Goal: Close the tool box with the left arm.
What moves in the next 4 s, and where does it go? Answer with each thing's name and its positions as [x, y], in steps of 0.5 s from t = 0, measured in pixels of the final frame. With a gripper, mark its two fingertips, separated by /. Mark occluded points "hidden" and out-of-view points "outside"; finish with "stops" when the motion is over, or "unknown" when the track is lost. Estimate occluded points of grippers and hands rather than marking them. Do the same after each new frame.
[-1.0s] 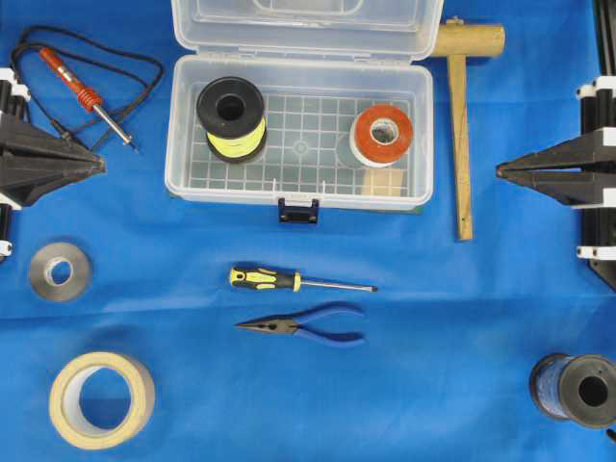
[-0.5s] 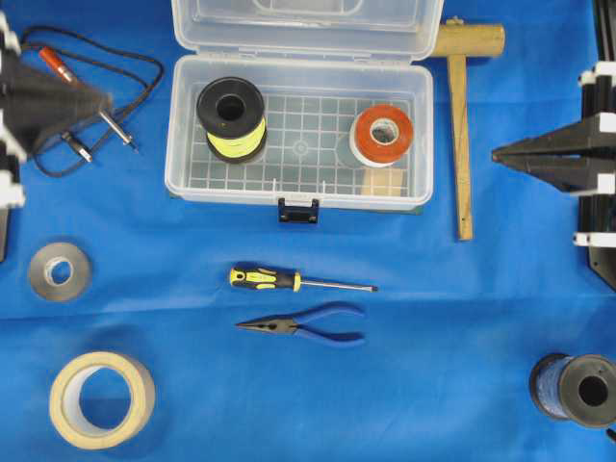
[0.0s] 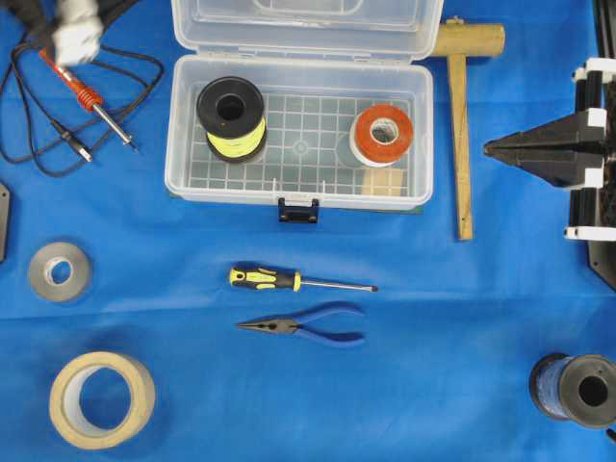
translucent tool box lid: [307, 15] [307, 15] [307, 15] [306, 29] [305, 63] [304, 98] [302, 114] stops
robot's left gripper: outside outside outside outside outside/[250, 29] [226, 89]/[227, 162] [207, 155]/[194, 236] [107, 113]/[93, 207] [80, 146]/[69, 227]
robot's right gripper: [506, 161]/[506, 149] [497, 165]/[497, 153] [491, 165]/[491, 154] [491, 162]/[492, 150] stops

